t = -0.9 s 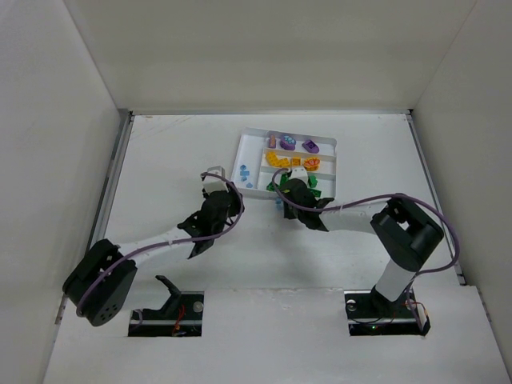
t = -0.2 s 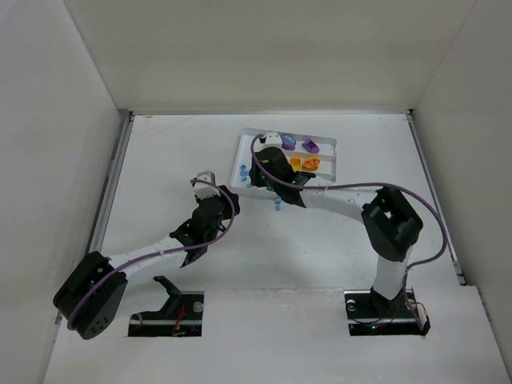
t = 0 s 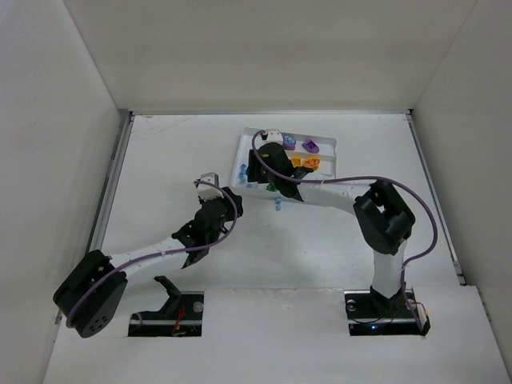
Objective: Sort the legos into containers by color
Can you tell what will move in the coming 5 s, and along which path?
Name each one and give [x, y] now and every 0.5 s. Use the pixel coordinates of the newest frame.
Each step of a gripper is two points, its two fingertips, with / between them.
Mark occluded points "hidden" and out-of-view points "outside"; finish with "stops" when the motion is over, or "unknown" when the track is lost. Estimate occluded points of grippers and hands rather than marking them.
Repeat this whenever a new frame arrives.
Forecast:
small light blue lego: [278, 207] [278, 207] hidden hidden hidden hidden [252, 167] [252, 167] hidden [252, 167] [252, 167]
small light blue lego: [278, 201] [278, 201] hidden hidden [278, 201] hidden hidden hidden hidden [245, 182] [245, 182]
robot's left gripper: [229, 198]/[240, 196] [268, 208]/[280, 210] [275, 209]/[284, 210] [275, 205]/[279, 206] [253, 171]/[258, 171] [236, 174]/[248, 172] [222, 196]/[234, 193] [216, 196]/[230, 191] [199, 196]/[216, 187] [192, 197]/[216, 184] [188, 201]/[212, 187]
robot's right gripper: [248, 171]/[261, 170] [292, 188]/[303, 189] [301, 191]/[312, 192] [300, 189]/[311, 191] [295, 197]/[305, 198] [274, 209]/[286, 208] [275, 199]/[284, 200] [278, 203]/[282, 203] [250, 168]/[256, 168] [272, 172]/[297, 173] [318, 199]/[343, 207]

